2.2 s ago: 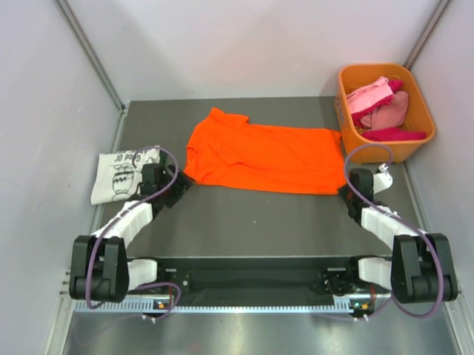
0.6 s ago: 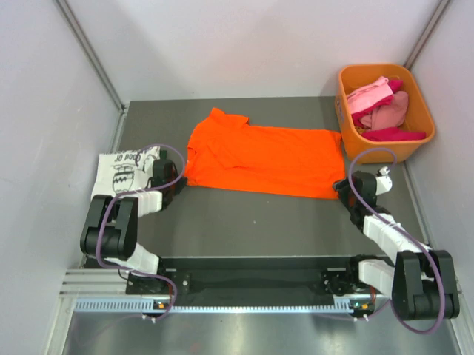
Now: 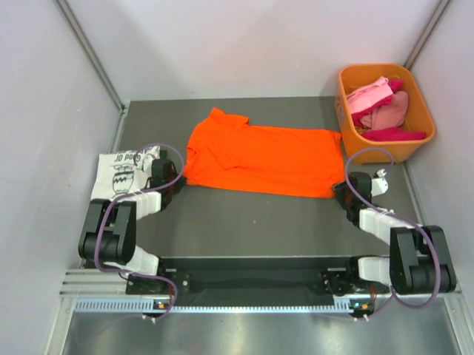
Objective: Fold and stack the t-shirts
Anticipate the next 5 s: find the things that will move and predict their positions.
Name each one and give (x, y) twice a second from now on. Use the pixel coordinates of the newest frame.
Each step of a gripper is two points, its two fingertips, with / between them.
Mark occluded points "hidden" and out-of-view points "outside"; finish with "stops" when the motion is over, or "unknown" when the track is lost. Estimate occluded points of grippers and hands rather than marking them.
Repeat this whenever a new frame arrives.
orange t-shirt: (261, 158) (261, 158) (259, 156) (256, 150) (257, 174) (256, 181) (256, 179) (253, 162) (255, 183) (255, 189) (255, 192)
robot's left gripper: (184, 178)/(185, 178) (183, 180)/(183, 180) (180, 172)/(180, 172) (169, 151)/(170, 151) (176, 196)/(176, 196) (175, 208)/(175, 208) (176, 213)/(176, 213) (165, 145)/(165, 145) (172, 215)/(172, 215) (172, 217)/(172, 217) (162, 215)/(174, 201)
robot's right gripper: (336, 186)/(340, 194) (342, 190)/(342, 190) (344, 183)/(344, 183) (351, 159)/(351, 159) (345, 197)/(345, 197) (343, 214)/(343, 214) (343, 216)/(343, 216) (352, 155)/(352, 155) (346, 209)/(346, 209) (345, 217)/(347, 219) (351, 201)/(360, 214)

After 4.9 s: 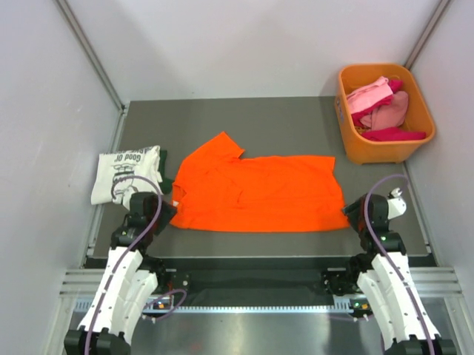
orange t-shirt: (255, 192) (255, 192) (255, 192) (255, 192) (255, 192) (255, 192) (255, 192) (253, 191) (251, 189) (247, 185) (245, 182)
robot's left gripper: (164, 221)/(175, 208) (159, 189)/(176, 172) (176, 165)/(192, 150) (191, 132)/(203, 123) (206, 131)/(219, 125) (217, 136)/(226, 133) (222, 137)/(222, 137) (203, 137)/(203, 137) (200, 136)/(200, 136) (188, 129)/(188, 129) (188, 123)/(188, 123)
robot's right gripper: (348, 207)/(357, 219) (353, 184)/(365, 195) (334, 162)/(348, 167) (322, 155)/(332, 158) (321, 153)/(332, 156) (321, 153)/(332, 156) (322, 153)/(332, 156) (321, 148)/(330, 151) (322, 153)/(334, 155) (318, 144)/(330, 146) (316, 145)/(326, 147)

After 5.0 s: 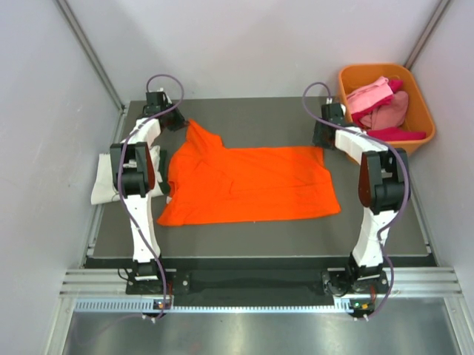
orange t-shirt: (245, 182) (245, 182) (245, 182) (245, 182) (247, 185) (248, 191) (248, 194) stops
robot's left gripper: (188, 123)/(188, 123) (190, 122)/(190, 122) (198, 126)/(198, 126) (196, 120)/(196, 120) (195, 136)/(195, 136) (184, 154)/(184, 154) (178, 169)/(178, 169) (185, 195)/(185, 195) (171, 203)/(187, 192) (182, 184)/(199, 173) (175, 184)/(182, 175)
robot's right gripper: (316, 145)/(326, 147) (317, 148)/(319, 148) (320, 145)/(320, 145) (320, 145)/(320, 145) (326, 153)/(326, 153) (328, 166)/(328, 166) (332, 169)/(332, 169) (334, 177)/(334, 177) (331, 172)/(344, 178) (263, 163)/(274, 164) (220, 174)/(228, 175)

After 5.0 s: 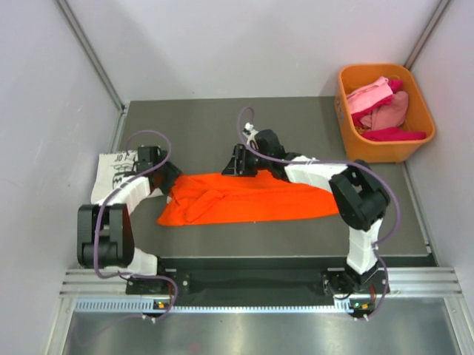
robot's left gripper: (175, 183)/(182, 174) (175, 185)/(176, 183) (173, 184)/(173, 184) (172, 184)/(172, 184) (166, 172)/(173, 165) (191, 208)/(197, 203) (193, 223)/(200, 217) (188, 229)/(193, 225) (174, 223)/(192, 207) (174, 209)/(194, 195) (177, 206)/(197, 194)
robot's right gripper: (222, 174)/(231, 174) (206, 186)/(212, 187) (219, 207)/(220, 207) (228, 221)/(235, 220) (229, 212)/(236, 211) (215, 198)/(219, 198) (217, 215)/(219, 215) (221, 212)/(226, 211) (249, 184)/(257, 184) (294, 175)/(308, 177) (321, 176)/(330, 179)

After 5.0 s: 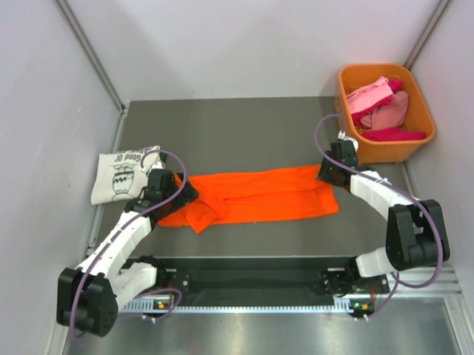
orange t-shirt: (247, 197) (247, 197) (247, 197) (247, 197) (247, 197) (247, 197) (250, 194) (262, 179) (265, 161) (263, 157) (248, 170)
robot's left gripper: (177, 206)/(197, 194) (176, 208)/(196, 195) (176, 209)/(197, 196) (177, 206)/(197, 193) (177, 224)/(194, 207) (180, 227)/(191, 209) (195, 199)/(195, 198) (218, 158)/(218, 158) (225, 126)/(225, 126) (217, 125)/(217, 125) (217, 125)/(217, 125)
robot's right gripper: (321, 176)/(330, 179) (330, 187)/(331, 187) (334, 184)/(342, 187) (316, 172)/(327, 175) (285, 171)/(297, 171) (282, 173)/(294, 173) (287, 180)/(299, 180) (290, 187)/(303, 186) (285, 209)/(296, 206) (287, 213)/(294, 210) (254, 230)/(254, 230)

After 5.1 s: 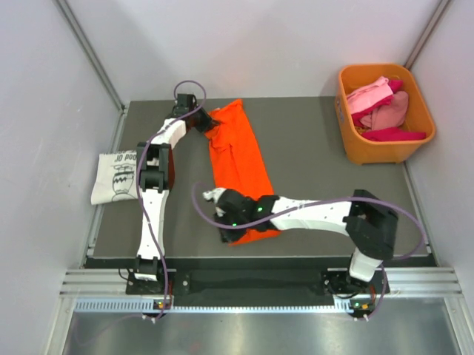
orange t-shirt: (242, 175) (242, 176) (242, 176) (242, 176) (242, 176) (243, 175) (253, 172) stops
robot's left gripper: (218, 125)/(218, 125) (218, 126)/(221, 122) (205, 130)/(216, 118) (201, 136)/(212, 126) (206, 131)/(215, 123) (222, 125)/(226, 122) (223, 120)/(235, 110) (200, 130)/(216, 120) (199, 180)/(216, 169) (205, 217)/(224, 210) (218, 228)/(231, 223)
robot's right gripper: (223, 239)/(226, 237) (230, 194)/(240, 190) (255, 154)/(264, 155) (261, 144)/(269, 148) (256, 153)/(262, 157) (258, 160)/(258, 160) (279, 162)/(279, 162) (279, 161)/(287, 166) (277, 197)/(287, 199) (280, 225)/(289, 227) (274, 227)/(282, 229)

